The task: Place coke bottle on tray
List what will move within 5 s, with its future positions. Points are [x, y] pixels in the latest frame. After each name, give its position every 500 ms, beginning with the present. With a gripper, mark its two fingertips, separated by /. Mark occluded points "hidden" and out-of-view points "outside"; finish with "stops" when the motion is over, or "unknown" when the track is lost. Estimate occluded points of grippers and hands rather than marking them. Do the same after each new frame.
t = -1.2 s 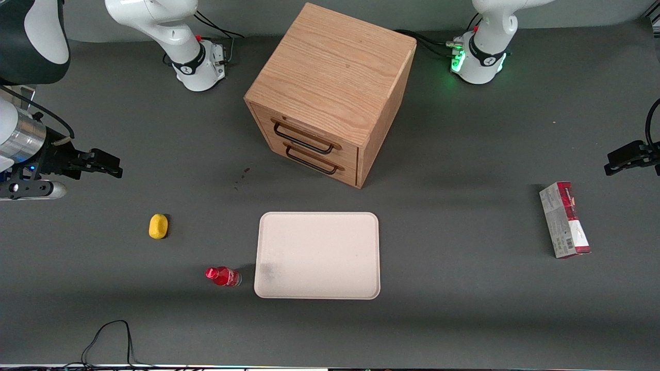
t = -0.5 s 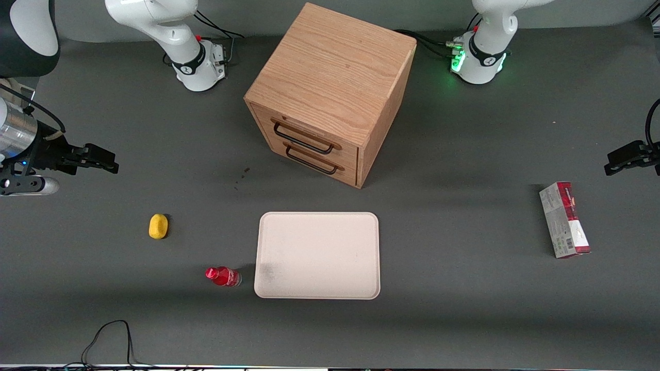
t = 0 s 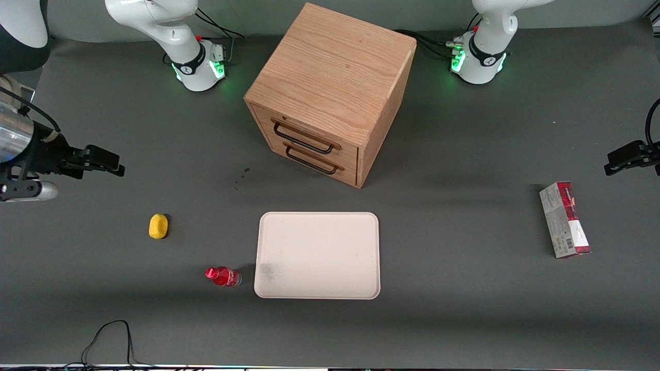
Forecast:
red coke bottle: [224, 276] [224, 276] [224, 276] [224, 276] [224, 276] [224, 276] [224, 276] [224, 276] [220, 267] [183, 224] [154, 182]
gripper: [86, 176]/[124, 173] [149, 183]/[189, 182] [156, 221]/[195, 223] [180, 262]/[214, 265] [192, 270]/[224, 274] [198, 271]/[229, 274] [200, 272]/[229, 275] [210, 273]/[221, 274] [209, 265]/[220, 266] [163, 222]/[176, 223] [122, 167]/[136, 167]

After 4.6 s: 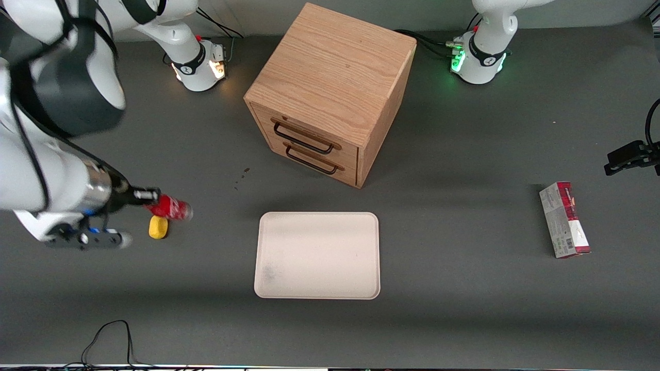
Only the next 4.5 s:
red coke bottle: [168, 208] [148, 172] [214, 204] [251, 231] [258, 257] [259, 273] [261, 277] stops
gripper: [146, 201]/[159, 202] [123, 164]/[137, 164] [192, 197]/[204, 199] [242, 222]/[253, 224] [238, 249]/[249, 252] [244, 266]/[254, 269] [247, 269]/[257, 272] [247, 269]/[258, 273] [236, 268]/[265, 277] [226, 263]/[256, 272]

